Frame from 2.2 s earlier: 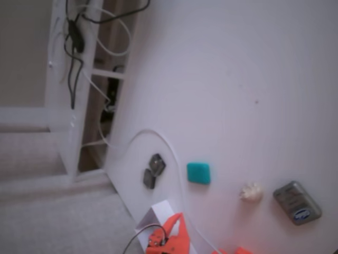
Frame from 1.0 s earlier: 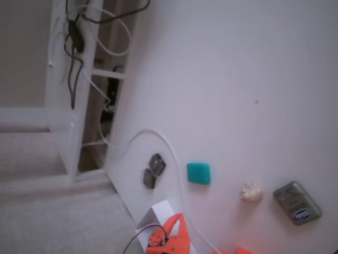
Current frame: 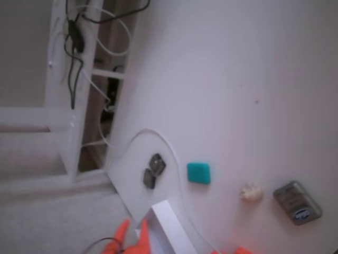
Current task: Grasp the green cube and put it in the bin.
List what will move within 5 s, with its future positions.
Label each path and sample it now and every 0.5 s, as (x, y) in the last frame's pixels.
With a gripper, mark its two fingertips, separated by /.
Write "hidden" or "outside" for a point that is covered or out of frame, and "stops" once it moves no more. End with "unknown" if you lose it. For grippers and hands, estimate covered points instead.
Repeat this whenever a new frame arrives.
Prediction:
green cube: (199, 173) (199, 173) (199, 173) (199, 173) (201, 174) (202, 175) (202, 174) (202, 173) (202, 173) (199, 167) (190, 153)
orange gripper: (128, 220)/(145, 220) (153, 188)/(172, 201) (174, 161)/(194, 185) (180, 153)/(200, 177) (181, 157)/(202, 185) (183, 159)/(204, 188) (189, 157)/(210, 184) (193, 159)/(212, 183) (195, 162)/(212, 182) (191, 159)/(206, 176) (178, 151)/(191, 163)

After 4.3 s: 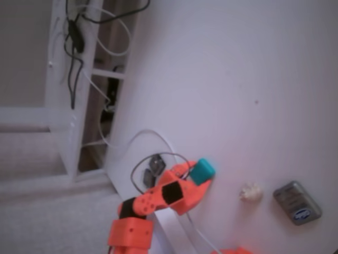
green cube: (202, 171) (193, 158) (183, 144) (182, 142) (182, 142) (180, 140) (180, 140) (183, 142) (166, 150) (126, 167) (97, 208)
orange gripper: (195, 162)/(211, 180) (183, 153)/(196, 167) (170, 145)/(181, 154) (170, 136)/(186, 150) (171, 132)/(190, 148) (171, 129)/(190, 144) (173, 133)/(190, 144) (178, 139)/(191, 145) (160, 148)/(173, 151) (120, 164)/(133, 163) (92, 206)/(104, 201)

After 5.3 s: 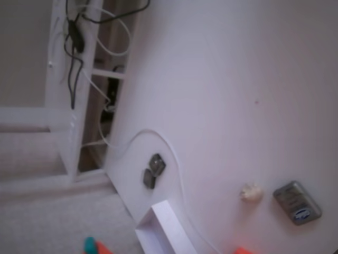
green cube: (91, 250) (131, 244) (162, 238) (159, 233) (157, 229) stops
orange gripper: (87, 249)/(99, 242) (111, 250)/(126, 241) (124, 249)/(144, 236) (93, 234)/(127, 215) (78, 215)/(122, 196) (126, 210)/(156, 205) (168, 208)/(179, 210) (179, 209)/(183, 210) stops

